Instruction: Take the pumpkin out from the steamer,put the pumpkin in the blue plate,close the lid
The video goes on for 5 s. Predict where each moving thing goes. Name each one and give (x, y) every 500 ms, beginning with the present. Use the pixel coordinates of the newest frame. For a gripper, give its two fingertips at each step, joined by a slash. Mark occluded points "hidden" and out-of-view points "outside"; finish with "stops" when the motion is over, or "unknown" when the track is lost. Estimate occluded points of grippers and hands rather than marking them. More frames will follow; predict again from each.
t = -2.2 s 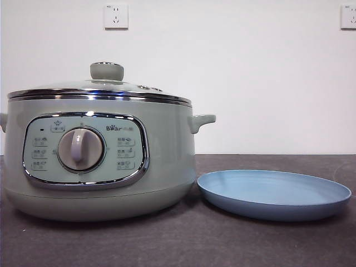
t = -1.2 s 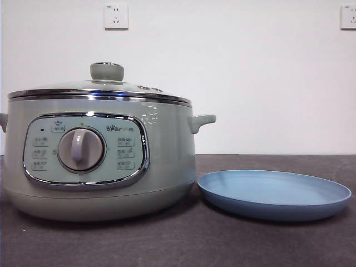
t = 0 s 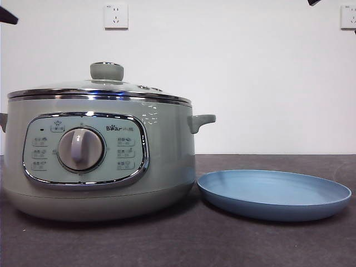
glass steamer lid: (101, 86) (101, 86) (101, 86) (101, 86) (100, 85) (94, 65) hidden hidden hidden hidden (34, 2)
left gripper: (17, 21)/(39, 0) (61, 33)/(90, 14) (93, 64)/(126, 50) (96, 80)/(127, 70) (96, 78)/(124, 74) (89, 55)/(115, 51) outside outside outside outside outside
right gripper: (310, 4)/(355, 33) (310, 4)/(355, 33) (310, 4)/(355, 33) (310, 4)/(355, 33) (310, 5)/(355, 33) (304, 7)/(349, 36) (239, 7)/(281, 45) (133, 32)/(179, 61) (98, 89)/(142, 105) (90, 148)/(129, 155) (187, 43)/(232, 46)

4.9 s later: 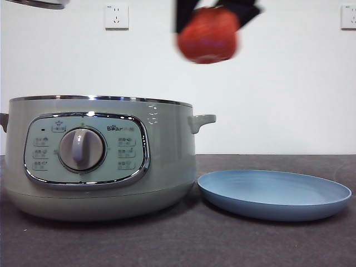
glass steamer lid: (33, 2) (38, 3) (40, 7) (43, 10) (53, 12) (79, 54) (97, 80) (104, 87) stops
orange pumpkin: (207, 34) (286, 108) (273, 170) (283, 179) (287, 180) stops
left gripper: outside outside outside outside outside (88, 57)/(115, 56) (94, 69)/(121, 67) (98, 70)/(127, 64) (91, 47)/(127, 35) outside outside
right gripper: (178, 33)/(221, 38) (252, 114)/(304, 108) (241, 172)/(287, 167) (247, 181)/(297, 172) (258, 106)/(312, 109) (276, 41)/(331, 55) (282, 29)/(337, 44) (283, 29)/(337, 44) (286, 30)/(336, 44) outside outside

